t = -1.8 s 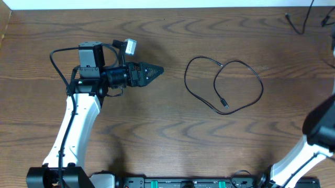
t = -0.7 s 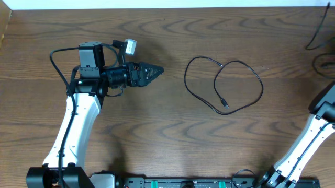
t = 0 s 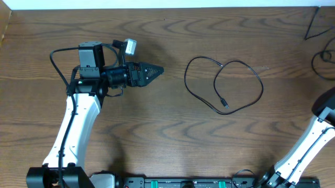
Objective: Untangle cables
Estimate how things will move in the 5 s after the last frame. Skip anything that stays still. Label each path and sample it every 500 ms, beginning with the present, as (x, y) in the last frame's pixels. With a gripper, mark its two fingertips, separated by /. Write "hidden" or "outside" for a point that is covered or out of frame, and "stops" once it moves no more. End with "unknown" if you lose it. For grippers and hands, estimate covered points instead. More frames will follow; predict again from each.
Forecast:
right gripper: outside outside (280, 30)/(296, 27) (274, 29)/(289, 28) (265, 58)/(278, 59) (238, 83)/(249, 86) (211, 102)/(222, 104) (207, 107)/(218, 101) (206, 110)/(218, 101) (207, 110)/(217, 101) (210, 104)/(216, 99)

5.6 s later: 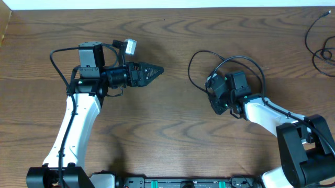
short black cable: (225, 79) (236, 59) (255, 31) (270, 15) (275, 24) stops
right gripper: (214, 98)/(215, 97) (225, 74)/(226, 73) (246, 43)/(247, 41) (254, 23)/(256, 21) (246, 38)/(260, 19) (270, 7)/(288, 3) (277, 18)/(308, 11) (268, 59)/(310, 47) (287, 73)/(334, 71) (300, 102)/(334, 102) (309, 131)/(334, 133)

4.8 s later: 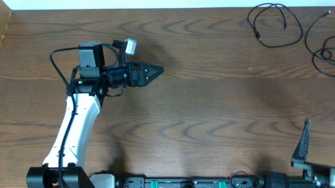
right gripper: (308, 120)/(334, 120) (310, 149)/(334, 152) (312, 173)/(334, 178) outside outside outside outside outside outside (296, 154)/(333, 153) (271, 123)/(326, 116)

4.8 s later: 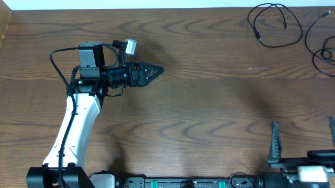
right gripper: (275, 123)/(331, 117) (266, 124)/(318, 114) (262, 130)/(315, 118) (263, 124)/(318, 114) (273, 103)/(319, 98) (264, 98)/(301, 96) (259, 99)/(293, 97) (257, 101)/(290, 99) (255, 102)/(288, 101) (254, 104)/(287, 103) (254, 104)/(286, 103)

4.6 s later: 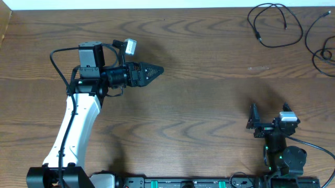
left gripper: (163, 69)/(164, 70) (163, 69)/(164, 70) (163, 69)/(164, 70) (162, 69)/(164, 70) (152, 66)/(162, 72) (144, 82)/(161, 104) (139, 103)/(159, 142) (134, 107)/(157, 140) (129, 106)/(153, 130) (125, 105)/(149, 121) (117, 105)/(141, 112)

